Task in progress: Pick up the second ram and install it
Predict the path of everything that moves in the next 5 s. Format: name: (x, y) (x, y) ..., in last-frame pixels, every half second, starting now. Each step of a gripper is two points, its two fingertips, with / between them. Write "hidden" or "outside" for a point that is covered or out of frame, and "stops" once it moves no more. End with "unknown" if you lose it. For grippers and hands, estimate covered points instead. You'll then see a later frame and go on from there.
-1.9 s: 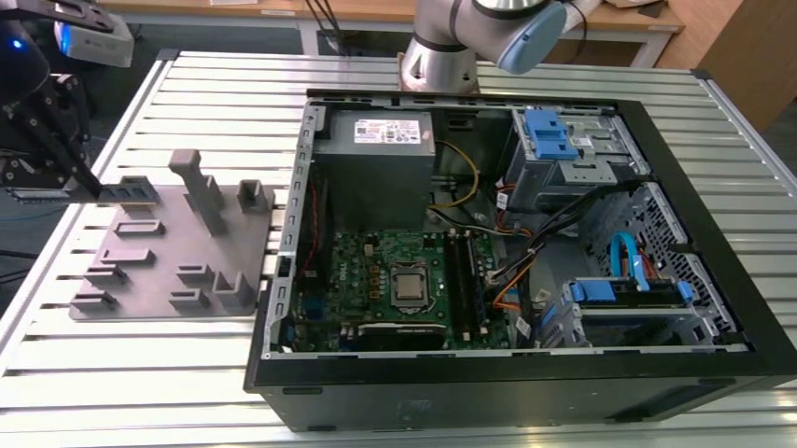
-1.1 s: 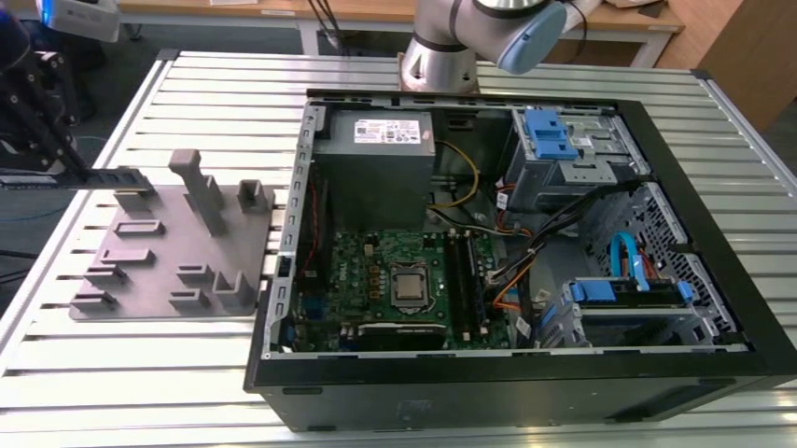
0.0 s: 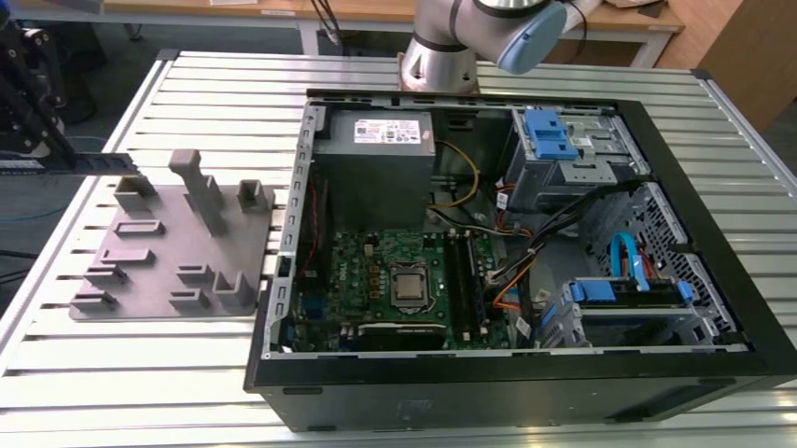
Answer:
blue RAM stick: (55, 164) (48, 155) (45, 152) (46, 152) (64, 152) (81, 152) (99, 152) (117, 152) (135, 153) (153, 153) (171, 153)
gripper: (67, 164)/(65, 167) (60, 155)/(58, 158) (57, 151)/(54, 154) (58, 151)/(55, 154) (72, 151)/(70, 155) (92, 151)/(90, 155) (112, 152)/(110, 155) (130, 152)/(129, 156) (148, 152)/(147, 156) (166, 153)/(165, 156) (183, 153)/(182, 156)

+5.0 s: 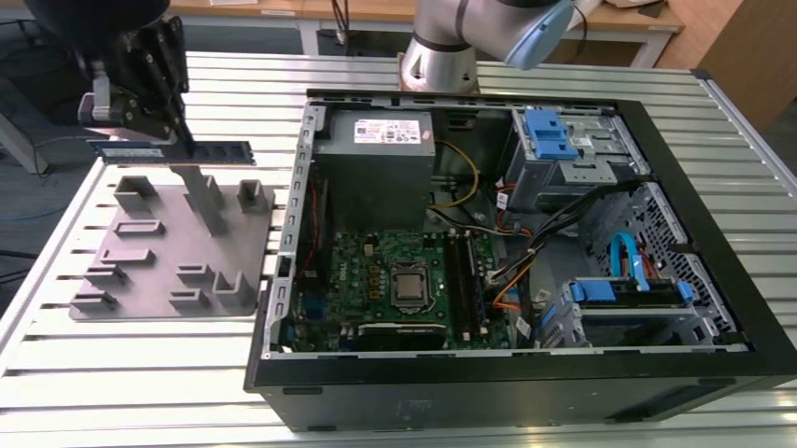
blue RAM stick: (171, 153) (190, 153) (210, 153) (229, 153) (246, 153) (263, 154) (279, 154) (296, 154) (312, 154) (327, 154) (342, 154)
gripper: (183, 153)/(182, 156) (202, 153)/(201, 157) (222, 154)/(221, 157) (241, 154)/(240, 157) (258, 154)/(258, 158) (273, 154)/(273, 158) (289, 155)/(289, 158) (305, 155)/(305, 158) (320, 155)/(320, 159) (336, 156)/(335, 159) (350, 156)/(350, 159)

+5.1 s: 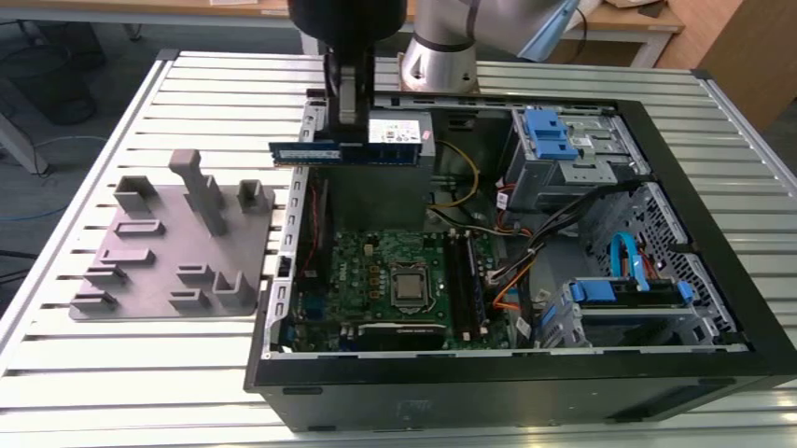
blue RAM stick: (345, 154) (362, 154) (381, 155) (402, 156) (421, 156) (436, 156) (442, 157) (444, 160) (445, 167) (446, 175) (445, 183)
gripper: (353, 156)/(353, 159) (370, 156)/(370, 159) (388, 156)/(389, 160) (409, 157)/(409, 160) (429, 157)/(429, 161) (445, 158)/(445, 161) (449, 158)/(449, 162) (449, 161)/(449, 164) (454, 168)/(454, 171) (453, 175)/(453, 178) (452, 185)/(453, 188)

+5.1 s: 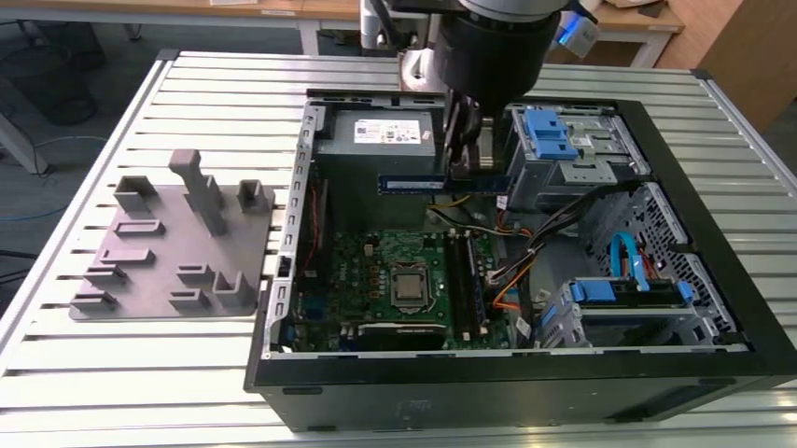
blue RAM stick: (445, 184) (444, 191) (443, 198) (443, 204) (442, 210) (442, 217) (441, 224) (441, 231) (440, 238) (440, 244) (440, 247)
gripper: (452, 186)/(452, 189) (451, 192)/(451, 195) (450, 197)/(450, 200) (449, 202)/(449, 205) (448, 207)/(448, 211) (447, 216)/(447, 219) (446, 226)/(447, 229) (446, 233)/(446, 237) (445, 240)/(445, 243) (444, 246)/(444, 249) (443, 252)/(444, 255)

